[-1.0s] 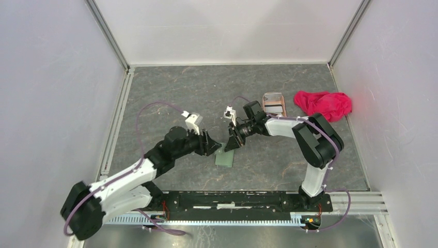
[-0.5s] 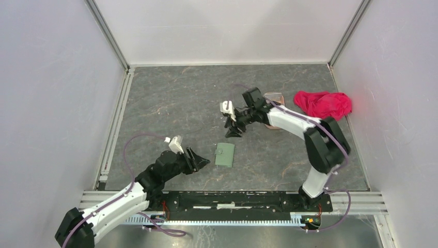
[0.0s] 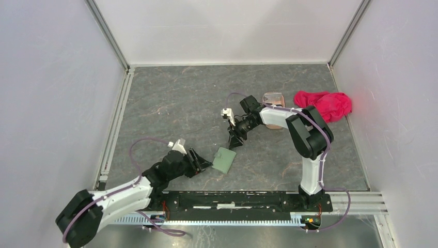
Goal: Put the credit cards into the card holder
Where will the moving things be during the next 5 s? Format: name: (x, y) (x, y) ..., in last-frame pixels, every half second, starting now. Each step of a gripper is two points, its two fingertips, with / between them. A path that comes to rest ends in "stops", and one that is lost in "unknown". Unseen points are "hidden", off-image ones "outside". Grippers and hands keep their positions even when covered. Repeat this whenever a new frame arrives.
green card holder: (224, 160) (226, 161) (231, 157) stops
robot's left gripper: (205, 168)/(211, 164) (212, 167)/(215, 166) (219, 156)/(221, 155) stops
robot's right gripper: (229, 148)/(229, 142) (235, 155)/(236, 152) (245, 142)/(243, 130) (236, 153)/(233, 147) (234, 153)/(232, 147) (232, 149)/(231, 148) (231, 149)/(231, 149) (232, 150)/(232, 150) (232, 153)/(232, 153) stops

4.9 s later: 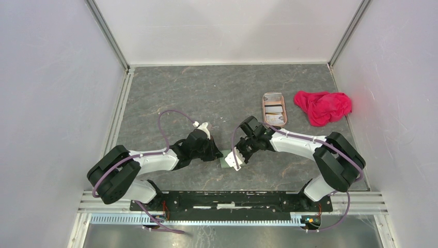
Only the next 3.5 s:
green card holder: (233, 158) (233, 158) (233, 158) (232, 158) (231, 159) (231, 160) (226, 151) (226, 151)
robot's left gripper: (221, 155)/(221, 155) (221, 155)/(221, 155) (221, 155)/(221, 155) (221, 156)/(221, 156) (218, 148)/(221, 148) (199, 141)/(210, 142) (198, 142)/(211, 143) (197, 107)/(213, 109)
robot's right gripper: (232, 155)/(232, 155) (232, 156)/(232, 156) (232, 157)/(232, 157) (233, 160)/(227, 154) (241, 171)/(241, 171) (239, 171)/(239, 171) (242, 130)/(242, 128) (283, 89)/(301, 73)

